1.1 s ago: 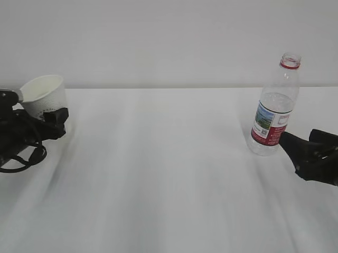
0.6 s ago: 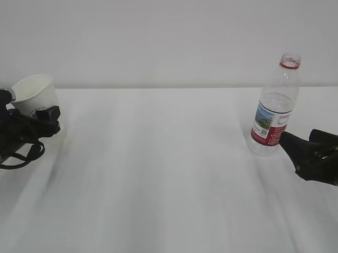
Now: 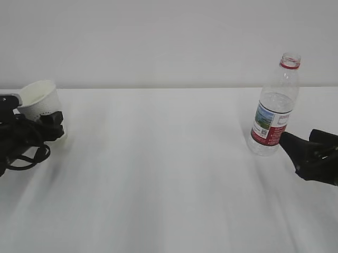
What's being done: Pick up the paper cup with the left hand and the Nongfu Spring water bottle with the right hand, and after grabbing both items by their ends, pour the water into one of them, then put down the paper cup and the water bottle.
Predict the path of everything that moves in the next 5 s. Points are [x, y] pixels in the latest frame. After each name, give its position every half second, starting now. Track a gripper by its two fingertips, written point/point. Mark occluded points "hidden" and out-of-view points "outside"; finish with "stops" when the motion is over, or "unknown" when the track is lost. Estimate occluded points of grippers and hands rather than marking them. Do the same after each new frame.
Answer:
robot's left gripper: [42, 116]/[63, 115] [43, 116]/[64, 115] [44, 116]/[64, 115] [41, 116]/[67, 115] [38, 128]/[66, 127] [31, 138]/[60, 136] [35, 127]/[61, 127] [26, 132]/[52, 133] [11, 91]/[38, 92] outside/[13, 62] outside
robot's right gripper: [282, 139]/[308, 136] [282, 139]/[308, 136] [282, 138]/[308, 136] [282, 138]/[308, 136] [282, 138]/[308, 136] [280, 146]/[306, 144] [280, 146]/[306, 144] [284, 132]/[311, 129] [293, 112]/[321, 108] [301, 78]/[330, 75] [316, 52]/outside

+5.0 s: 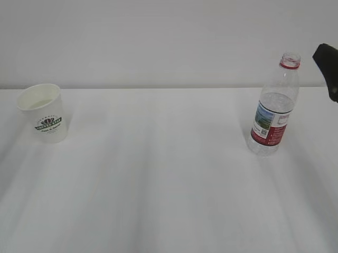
robot's right gripper: [318, 50]/outside outside outside outside outside stops

